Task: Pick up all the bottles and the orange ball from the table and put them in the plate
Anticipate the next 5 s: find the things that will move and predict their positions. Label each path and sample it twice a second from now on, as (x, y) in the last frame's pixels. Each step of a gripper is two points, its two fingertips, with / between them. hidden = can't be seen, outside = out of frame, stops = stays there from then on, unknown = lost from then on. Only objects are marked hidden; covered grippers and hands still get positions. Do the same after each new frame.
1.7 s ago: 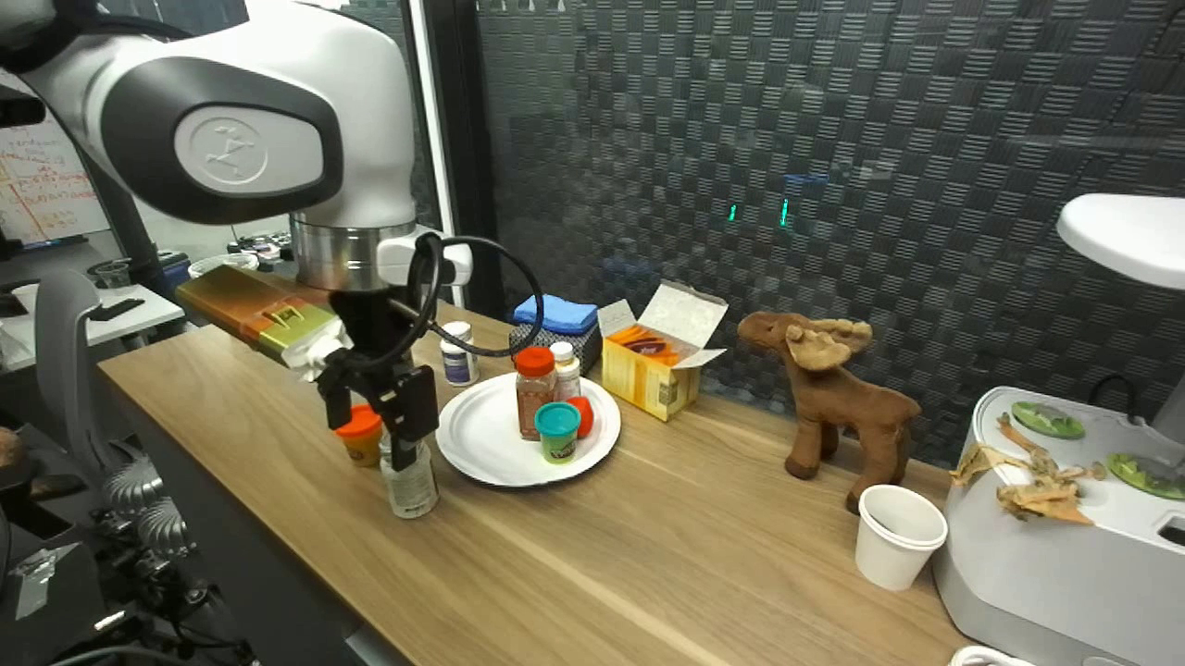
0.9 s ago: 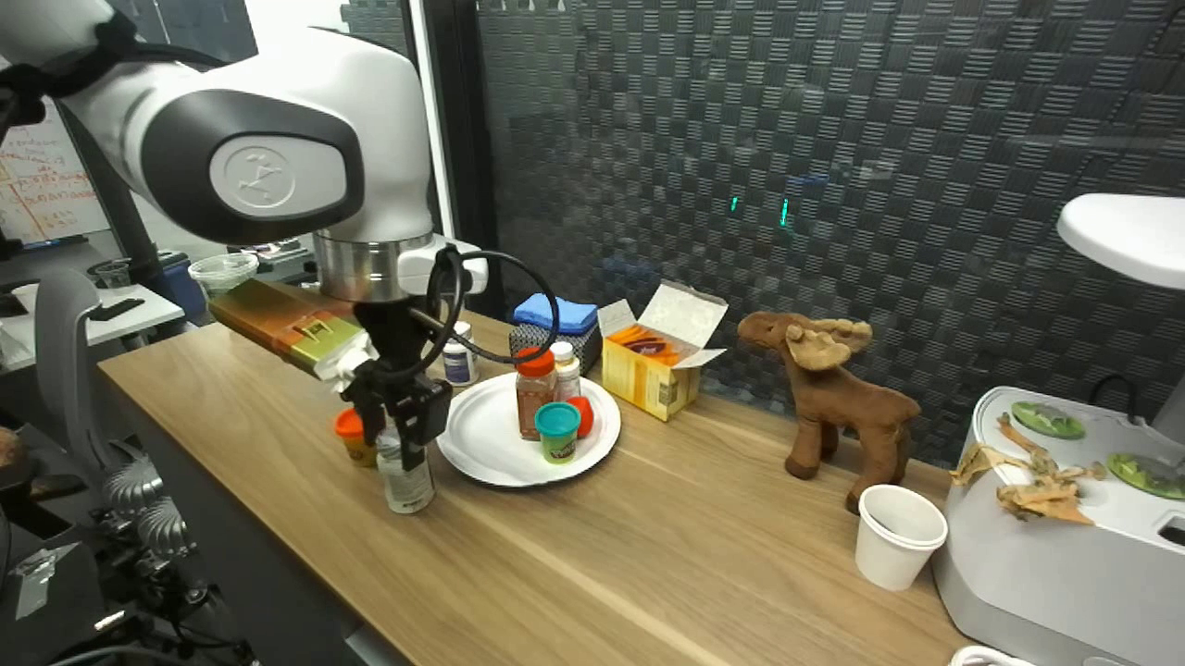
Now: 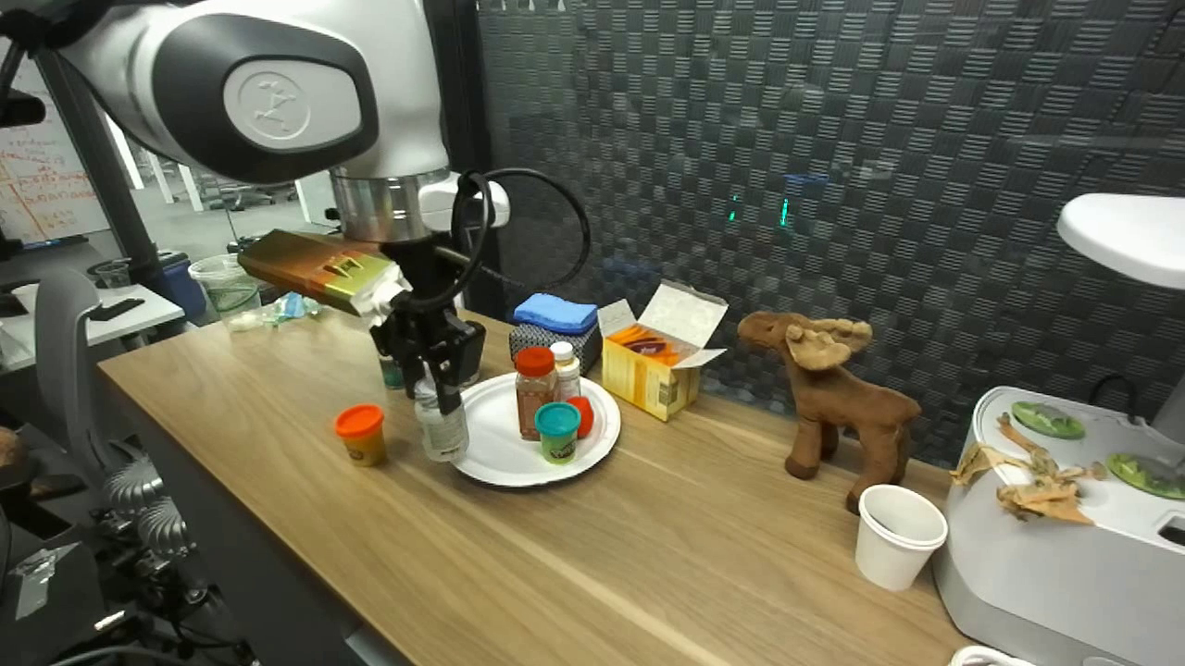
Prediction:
white pill bottle with grey label: (441, 418) (470, 420) (491, 428) (506, 433) stops
gripper: (449, 409)/(420, 395) (479, 412)/(450, 399) (515, 411)/(486, 398) (515, 426)/(485, 413) (541, 410)/(482, 391) (489, 373)/(431, 350) (410, 415)/(366, 382) (364, 433)/(324, 397) (353, 439)/(310, 406) (349, 449)/(314, 425) (355, 431)/(345, 426)

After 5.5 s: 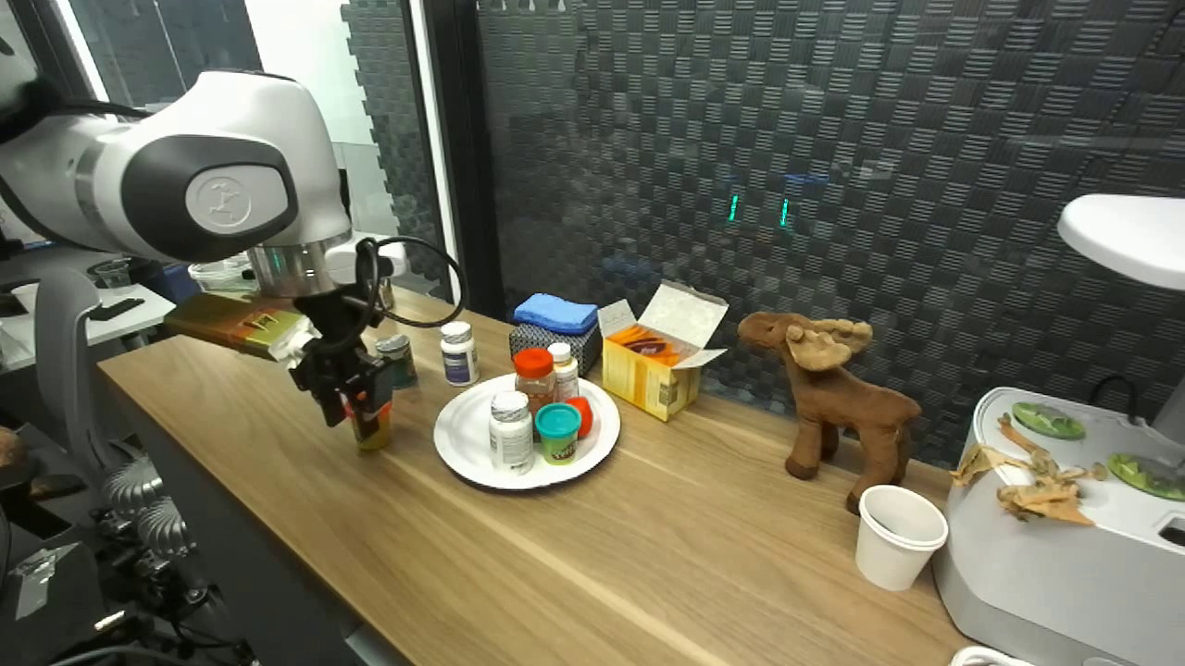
yellow tub with orange lid: (368, 420) (367, 419) (366, 417) (374, 409) (426, 374) (443, 405) (456, 411) (471, 416) stops
gripper: (369, 432)/(339, 422) (382, 426)/(324, 410) (388, 417)/(334, 403) (394, 404)/(362, 396) (445, 367)/(416, 359) (461, 399)/(436, 386) (473, 405)/(451, 391) (489, 411)/(469, 396) (492, 415)/(460, 392) (493, 417)/(459, 392) (497, 388)/(458, 368)

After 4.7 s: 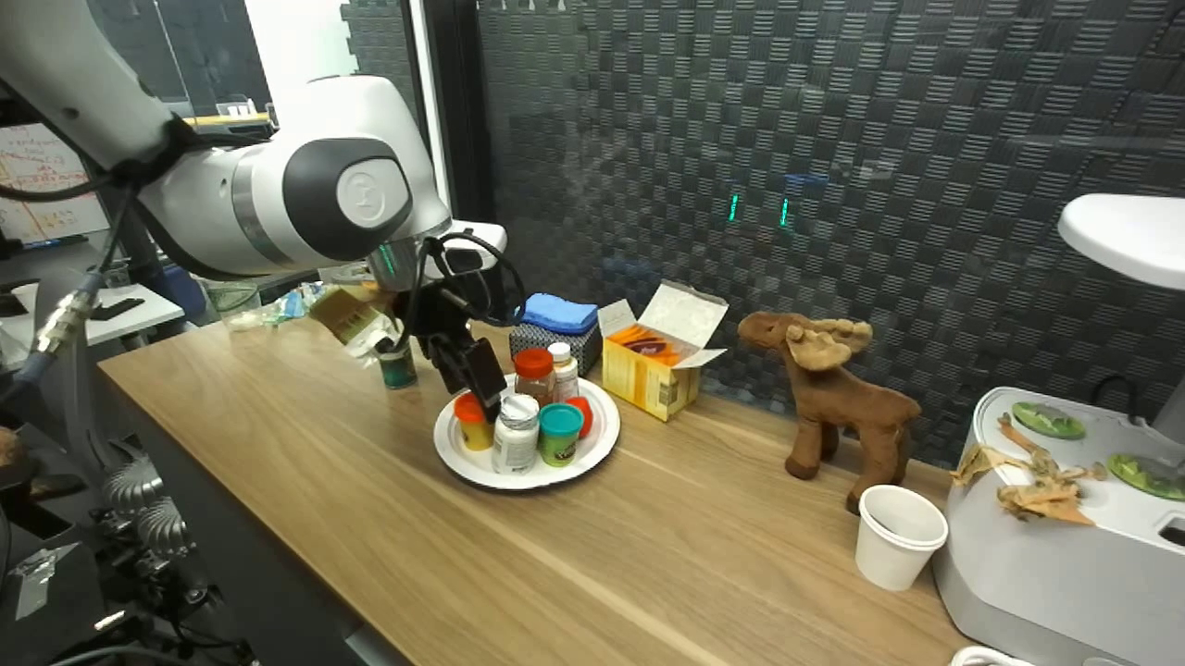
white bottle with blue label: hidden (459, 353) (459, 353) (459, 353) (459, 353) (461, 355) (473, 351) (505, 346) (527, 365) (532, 374) (533, 374)
gripper: (494, 417)/(459, 391) (484, 364)/(441, 350) (464, 315)/(421, 309) (475, 320)/(433, 314) (479, 335)/(440, 326) (470, 341)/(453, 335) (475, 335)/(467, 326) (505, 330)/(505, 319) (532, 359)/(534, 346) (534, 367)/(536, 353) (530, 353)/(533, 329)

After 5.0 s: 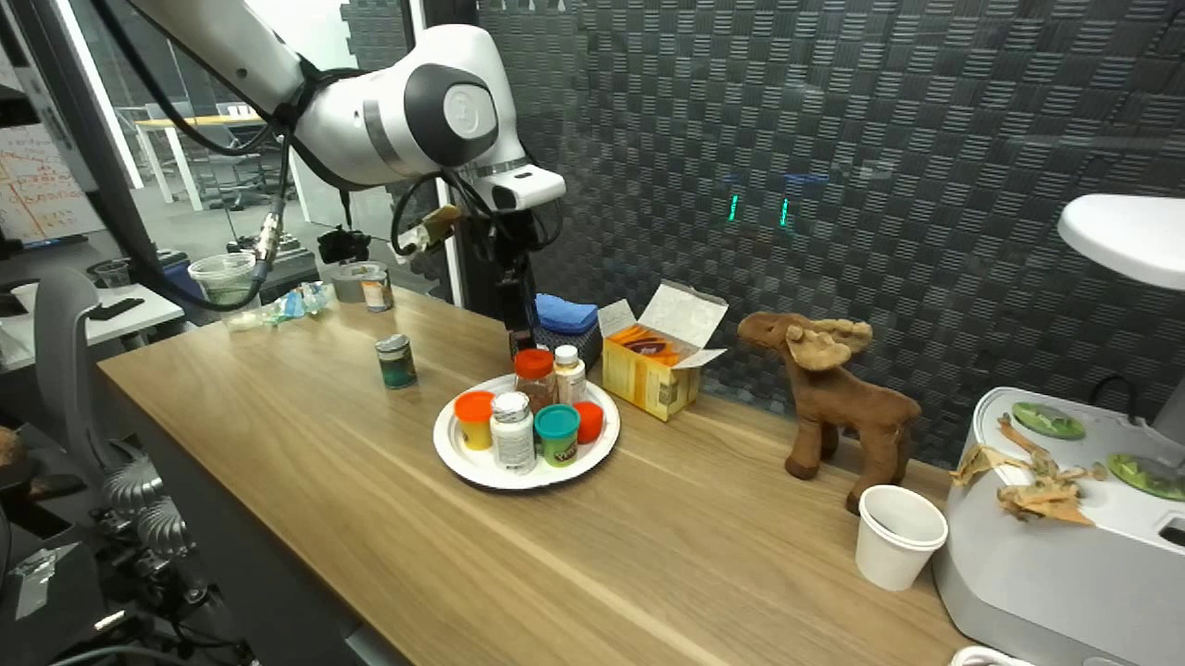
green jar with grey lid: (394, 361) (394, 361) (394, 361) (394, 361) (394, 361) (394, 361) (394, 361) (408, 353) (456, 331) (485, 348) (495, 370)
gripper: (530, 353)/(533, 329) (494, 301)/(487, 282) (447, 313)/(426, 296) (434, 340)/(408, 321) (424, 346)/(398, 327) (415, 353)/(389, 334) (402, 361)/(383, 347) (398, 356)/(386, 346) (453, 330)/(449, 319) (485, 352)/(483, 339) (491, 373)/(490, 359)

